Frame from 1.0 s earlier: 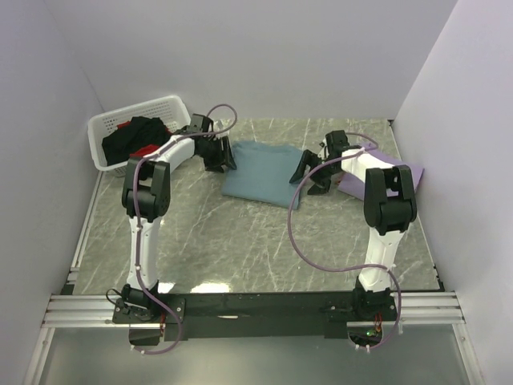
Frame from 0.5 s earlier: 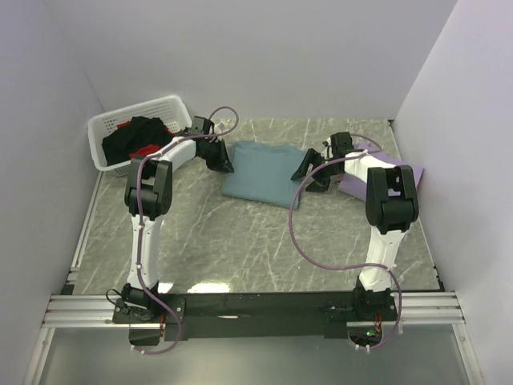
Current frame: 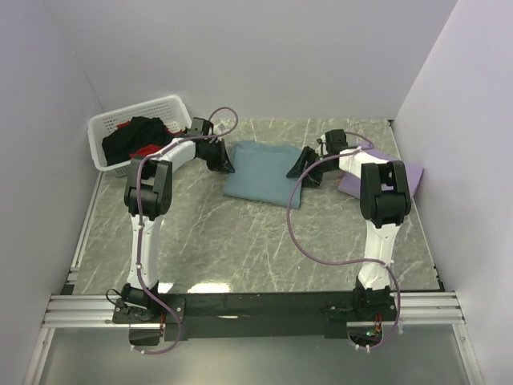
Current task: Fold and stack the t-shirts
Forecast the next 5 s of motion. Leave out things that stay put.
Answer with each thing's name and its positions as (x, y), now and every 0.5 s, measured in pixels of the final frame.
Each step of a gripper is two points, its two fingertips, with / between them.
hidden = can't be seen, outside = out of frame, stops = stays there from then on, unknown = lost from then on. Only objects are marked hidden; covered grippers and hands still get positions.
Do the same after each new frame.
folded teal t-shirt: (264, 173) (266, 172) (282, 169) (311, 167) (334, 164) (349, 158) (361, 155) (370, 154) (373, 167) (379, 173) (381, 177)
robot's left gripper: (234, 172)/(234, 172) (235, 173)/(238, 172) (236, 174)/(244, 170) (234, 179)/(243, 175) (234, 183)/(242, 180) (234, 185)/(242, 181) (234, 186)/(242, 183) (234, 190)/(242, 187) (234, 191)/(243, 188) (231, 194)/(241, 190) (228, 171)/(240, 167)
robot's right gripper: (287, 177)/(297, 185) (290, 180)/(290, 180) (306, 172)/(306, 172) (332, 159)/(332, 159) (351, 149)/(351, 149) (367, 139)/(368, 140) (377, 136)/(377, 136) (384, 137)/(384, 137) (394, 157)/(395, 157) (402, 163)/(418, 169) (406, 165)/(430, 178)

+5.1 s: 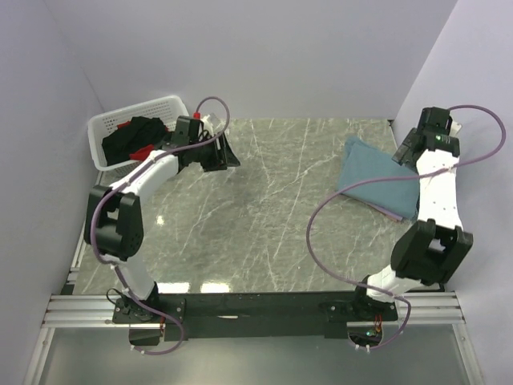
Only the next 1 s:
robot's left gripper: (227, 168)/(239, 164) (195, 158)/(216, 150) (156, 176)/(178, 159)
robot's right gripper: (403, 164)/(427, 177) (342, 162)/(367, 170) (314, 176)/(338, 181)

